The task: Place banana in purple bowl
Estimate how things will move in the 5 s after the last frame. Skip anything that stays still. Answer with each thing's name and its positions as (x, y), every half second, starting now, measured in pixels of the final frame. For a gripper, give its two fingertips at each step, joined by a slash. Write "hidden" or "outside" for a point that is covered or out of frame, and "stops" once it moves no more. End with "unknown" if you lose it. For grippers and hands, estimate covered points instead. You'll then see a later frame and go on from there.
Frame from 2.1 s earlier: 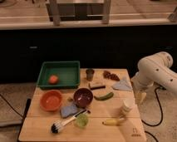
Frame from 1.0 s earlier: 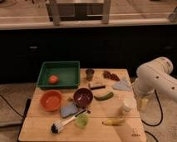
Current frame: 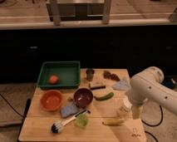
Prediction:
robot's right gripper: (135, 118)/(126, 97) (133, 122)/(124, 100) (131, 125)/(122, 104) (130, 128)/(121, 107) (127, 130)/(119, 108) (125, 131)/(116, 110) (123, 132)/(115, 111) (121, 133)/(114, 112) (120, 133)/(113, 112) (121, 134)/(114, 113) (120, 132)/(115, 116)

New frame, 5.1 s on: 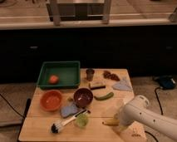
yellow banana: (114, 122) (114, 123) (114, 119) (114, 115) (113, 114) (114, 117) (116, 123) (116, 126) (115, 126) (114, 125) (114, 124)
robot's right gripper: (120, 131)/(115, 117) (119, 125)/(118, 122) (119, 121)/(119, 119) (119, 117)/(118, 115) (119, 119)/(116, 109) (119, 123)/(114, 106) (117, 121)/(113, 110) (121, 128)/(116, 106) (120, 130)/(113, 109) (120, 131)/(113, 113) (119, 127)/(116, 121)

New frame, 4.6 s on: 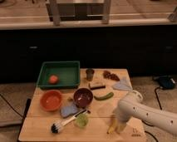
yellow banana: (114, 125) (113, 124) (110, 119) (105, 113) (100, 107) (94, 103) (89, 100) (86, 98) stops
robot's right gripper: (119, 131)/(114, 115) (118, 125)/(117, 122) (114, 119)/(113, 117) (108, 112)/(107, 110) (104, 106)/(103, 104) (98, 101)/(97, 99) (93, 98)/(91, 96) (88, 96)/(86, 94) (90, 99)/(81, 91) (92, 100)/(78, 89) (92, 99)/(79, 88)

